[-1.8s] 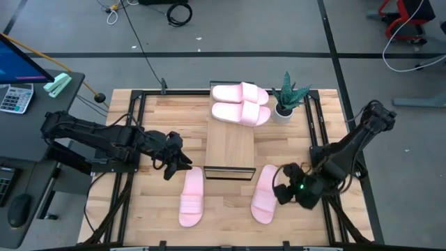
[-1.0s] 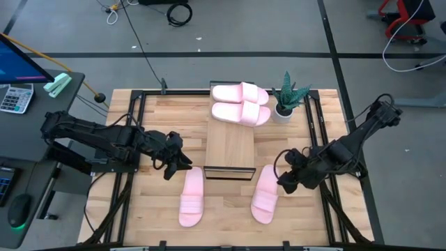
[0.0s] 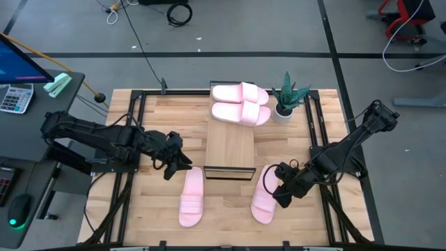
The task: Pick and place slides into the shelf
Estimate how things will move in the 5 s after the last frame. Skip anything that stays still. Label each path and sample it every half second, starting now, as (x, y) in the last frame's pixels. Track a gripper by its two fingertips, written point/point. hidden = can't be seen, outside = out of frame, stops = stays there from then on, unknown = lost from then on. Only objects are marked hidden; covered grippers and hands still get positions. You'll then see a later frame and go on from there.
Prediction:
pink slide sandal: (265, 195) (265, 195) (265, 195) (265, 195) (265, 195) (265, 195) (265, 195) (273, 188) (281, 181) (278, 153) (262, 139)
robot's right gripper: (273, 198)/(277, 193) (272, 198)/(276, 193) (268, 192)/(272, 187) (268, 192)/(271, 187) (268, 196)/(271, 190) (266, 199)/(268, 192) (266, 203)/(267, 197) (273, 203)/(273, 202) (283, 183)/(283, 182) (276, 151)/(276, 151) (262, 136)/(262, 136)

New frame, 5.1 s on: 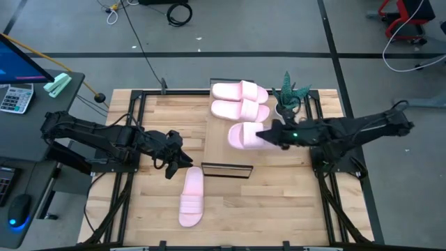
pink slide sandal: (259, 136) (238, 130) (231, 128) (228, 127) (224, 130) stops
robot's right gripper: (256, 134)/(257, 134) (234, 126)/(234, 127) (218, 118)/(218, 119) (218, 124)/(218, 124) (217, 125)/(217, 126) (215, 126)/(215, 126) (216, 124)/(216, 124) (216, 124)/(217, 124) (215, 125)/(217, 126) (214, 124)/(218, 126) (217, 125)/(222, 128)

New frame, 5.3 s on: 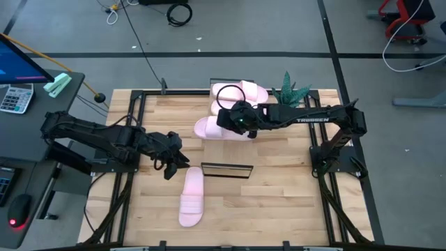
robot's left gripper: (189, 161)/(190, 166) (187, 162)/(188, 167) (181, 175)/(181, 181) (177, 202)/(177, 207) (187, 222)/(187, 225) (192, 232)/(193, 233) (186, 217)/(186, 219) (186, 211)/(189, 221) (186, 203)/(189, 212) (188, 206)/(191, 215) (185, 204)/(188, 210)
robot's right gripper: (221, 125)/(226, 127) (242, 126)/(247, 127) (258, 143)/(263, 142) (265, 149)/(270, 148) (275, 167)/(280, 164) (295, 182)/(298, 178) (293, 184)/(297, 180) (290, 189)/(293, 186) stops

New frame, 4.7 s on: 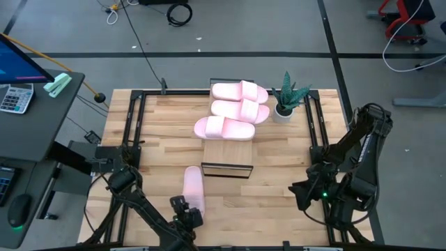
pink slide sandal: (193, 197) (192, 197) (192, 197) (192, 196) (192, 196) (192, 196) (192, 196) (192, 196) (191, 196) (188, 196) (189, 214)
robot's left gripper: (187, 204)/(189, 212) (188, 208)/(189, 212) (193, 218)/(194, 221) (184, 211)/(186, 217) (181, 206)/(185, 219) (186, 203)/(190, 215) (187, 201)/(191, 212) (191, 202)/(195, 212) (192, 199)/(195, 206) (188, 203)/(188, 203) (184, 222)/(184, 222)

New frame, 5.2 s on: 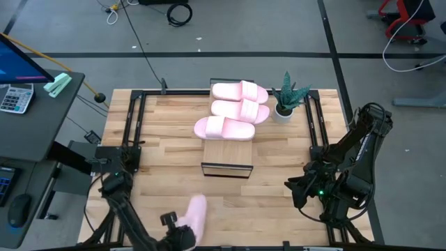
pink slide sandal: (190, 224) (203, 209) (215, 193) (229, 178) (243, 163) (257, 149) (257, 137) (243, 134) (225, 136) (223, 138) (223, 144)
robot's left gripper: (187, 230)/(187, 231) (193, 212)/(194, 212) (199, 188)/(199, 189) (225, 196)/(225, 197) (239, 193)/(239, 194) (240, 138)/(240, 139) (250, 122)/(250, 122) (225, 119)/(225, 120) (211, 130)/(211, 131) (210, 130)/(210, 130) (211, 136)/(210, 136)
robot's right gripper: (285, 183)/(288, 180) (285, 183)/(288, 180) (284, 181)/(287, 178) (282, 179)/(285, 175) (288, 187)/(291, 183) (290, 188)/(293, 185) (288, 185)/(291, 182) (284, 179)/(288, 176) (279, 172)/(283, 169) (278, 170)/(282, 168) (277, 168)/(281, 166)

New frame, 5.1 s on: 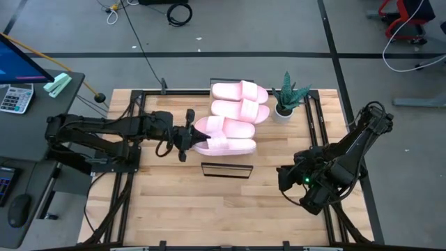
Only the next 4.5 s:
robot's left gripper: (211, 137)/(211, 138) (210, 138)/(209, 139) (208, 138)/(208, 138) (205, 140)/(204, 140) (203, 145)/(202, 146) (204, 143)/(204, 144) (204, 144)/(204, 146) (203, 142)/(202, 144) (203, 142)/(202, 145) (207, 140)/(204, 147)

